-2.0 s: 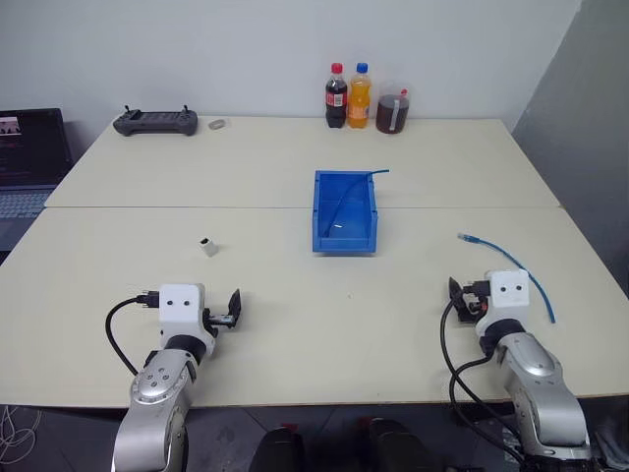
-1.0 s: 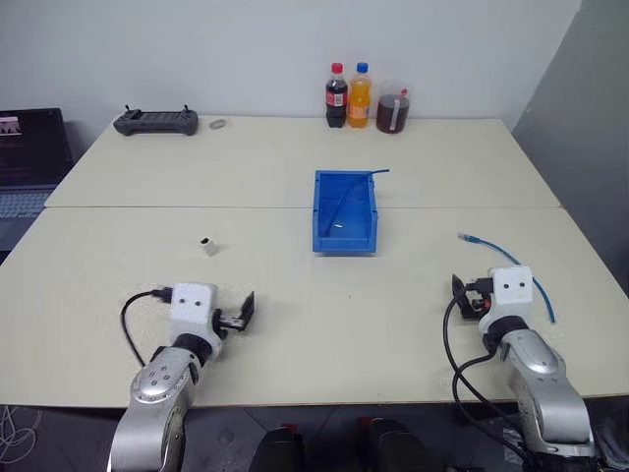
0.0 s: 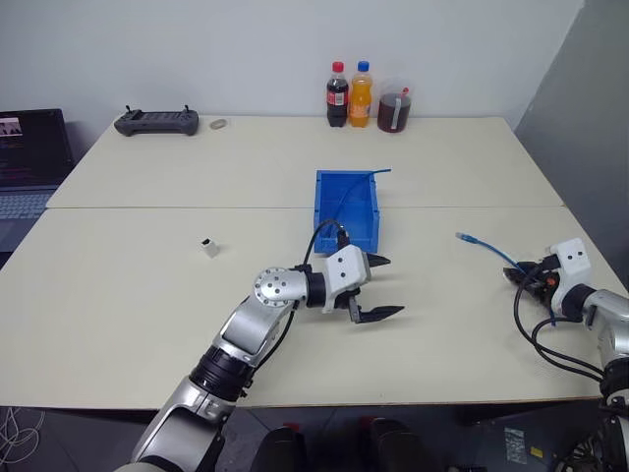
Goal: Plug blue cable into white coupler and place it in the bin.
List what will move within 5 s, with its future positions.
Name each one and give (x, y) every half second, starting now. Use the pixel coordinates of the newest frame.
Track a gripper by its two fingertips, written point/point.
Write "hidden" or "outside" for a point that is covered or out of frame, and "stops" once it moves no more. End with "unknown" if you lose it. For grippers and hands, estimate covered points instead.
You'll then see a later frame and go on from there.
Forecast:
blue network cable: (515, 265) (517, 273) (370, 281) (334, 294) (331, 294) (331, 294) (352, 257) (404, 163) (436, 172) (446, 190) (447, 190)
left gripper: (391, 262)/(405, 307) (391, 263)/(405, 309) (281, 310)/(312, 345) (252, 335)/(294, 357) (252, 317)/(283, 340) (264, 296)/(278, 318) (288, 273)/(293, 286) (332, 224)/(336, 229) (356, 240)/(359, 244) (360, 255)/(363, 260) (364, 259)/(367, 263)
right gripper: (502, 268)/(518, 262) (513, 274)/(516, 270) (374, 281)/(375, 277) (334, 302)/(337, 285) (346, 311)/(353, 287) (369, 317)/(377, 293) (376, 309)/(388, 287) (371, 284)/(383, 268) (357, 251)/(362, 247) (351, 247)/(354, 243) (356, 249)/(359, 245)

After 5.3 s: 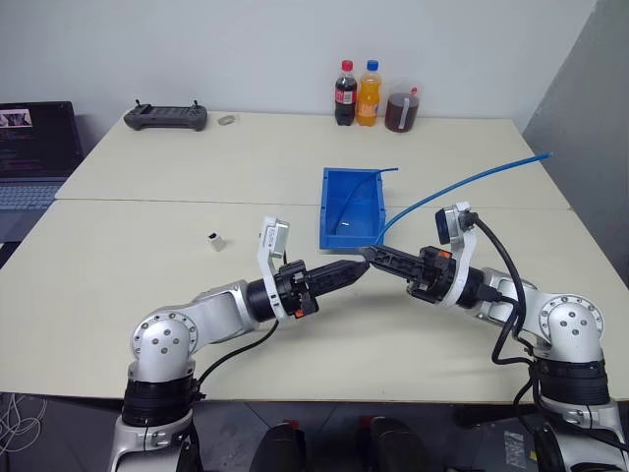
blue network cable: (447, 190) (437, 182) (435, 182) (438, 181) (442, 180) (442, 180) (437, 183) (432, 186) (409, 223) (391, 255) (387, 269)
white coupler: (216, 242) (215, 242) (220, 240) hidden hidden hidden hidden (323, 302) (328, 302) (331, 306) (330, 310)
left gripper: (367, 262)/(370, 265) (301, 287)/(322, 303) (194, 280)/(243, 285) (190, 250)/(237, 251) (204, 234)/(242, 234) (226, 239)/(243, 239) (268, 264)/(281, 271) (310, 289)/(318, 303) (332, 300)/(337, 316) (335, 303)/(340, 319) (333, 305)/(339, 322)
right gripper: (359, 251)/(362, 247) (355, 244)/(358, 240) (355, 246)/(358, 242) (359, 246)/(362, 242) (363, 242)/(366, 238) (363, 242)/(366, 238) (362, 250)/(365, 246) (361, 258)/(364, 253) (339, 274)/(341, 266) (323, 289)/(325, 280) (321, 298)/(322, 289)

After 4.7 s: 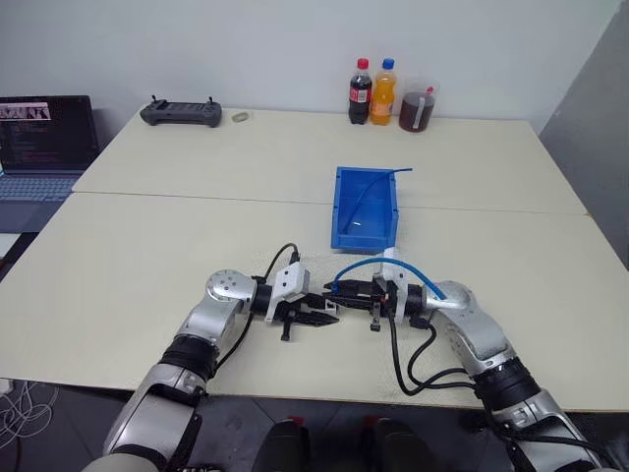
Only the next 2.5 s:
blue network cable: (388, 262) (386, 274) (382, 282) (382, 256) (389, 168) (390, 165)
white coupler: (330, 309) (329, 311) (327, 314) (328, 294) (339, 239) (348, 223)
left gripper: (334, 305)/(340, 321) (332, 306)/(339, 323) (330, 309)/(337, 325) (322, 296)/(333, 317) (308, 257)/(330, 287) (302, 237)/(334, 264)
right gripper: (321, 294)/(323, 285) (320, 301)/(321, 292) (318, 307)/(319, 298) (321, 285)/(323, 278) (335, 221)/(338, 216) (349, 189)/(352, 185)

